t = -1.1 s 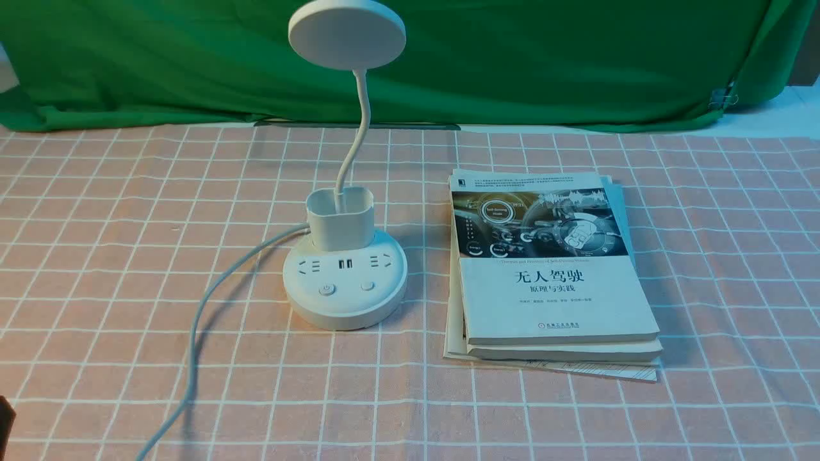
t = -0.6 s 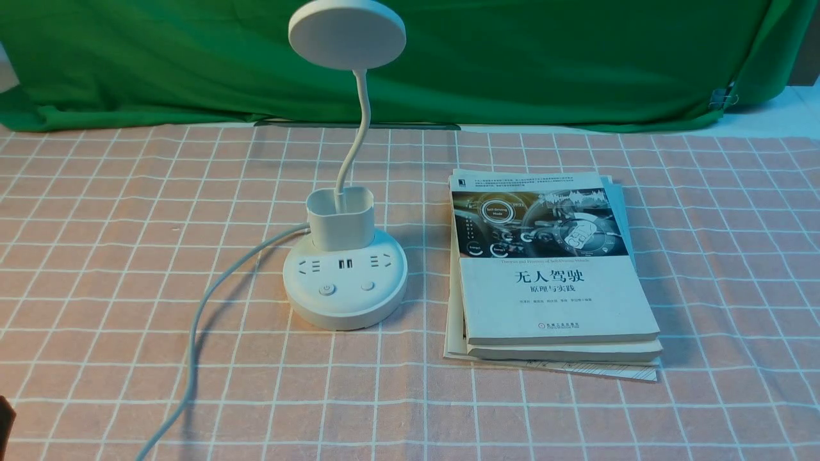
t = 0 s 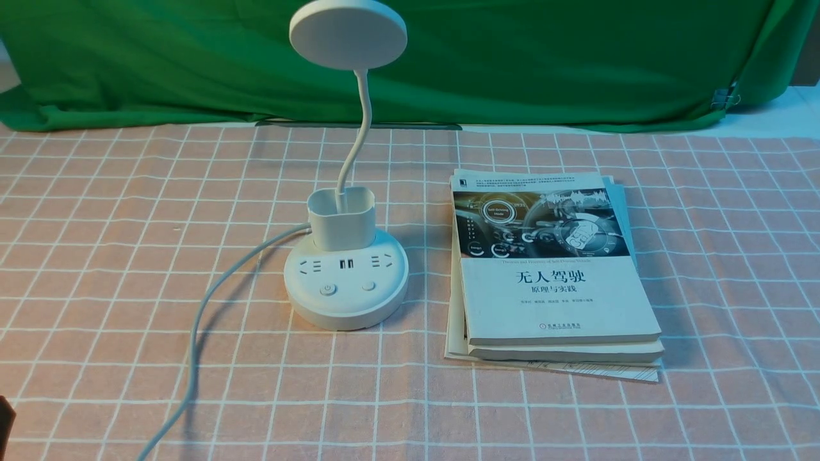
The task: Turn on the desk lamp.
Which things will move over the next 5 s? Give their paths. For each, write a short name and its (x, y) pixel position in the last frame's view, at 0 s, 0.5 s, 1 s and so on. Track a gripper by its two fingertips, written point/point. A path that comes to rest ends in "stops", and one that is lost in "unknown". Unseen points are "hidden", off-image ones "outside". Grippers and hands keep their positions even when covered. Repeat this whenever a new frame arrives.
robot's left gripper: outside (2, 390)/(4, 389) outside outside (136, 315)/(139, 315) (331, 324)/(333, 325) (374, 294)/(376, 295) (367, 280)/(369, 281) (372, 272)/(374, 273) (368, 290)/(370, 290) (364, 296)/(366, 297)

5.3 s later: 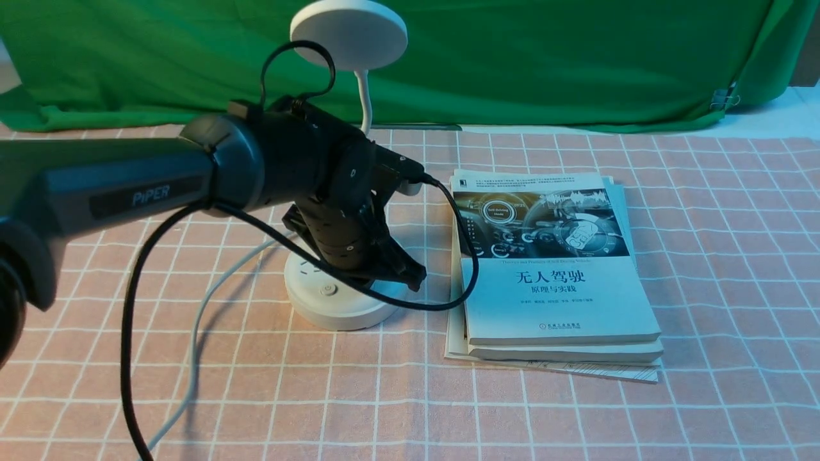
robot's left gripper: (364, 297)/(365, 298) (362, 252)/(364, 253) (264, 292)/(267, 292) (97, 261)/(100, 262) (52, 271)/(55, 272) outside (7, 406)/(10, 406) stops

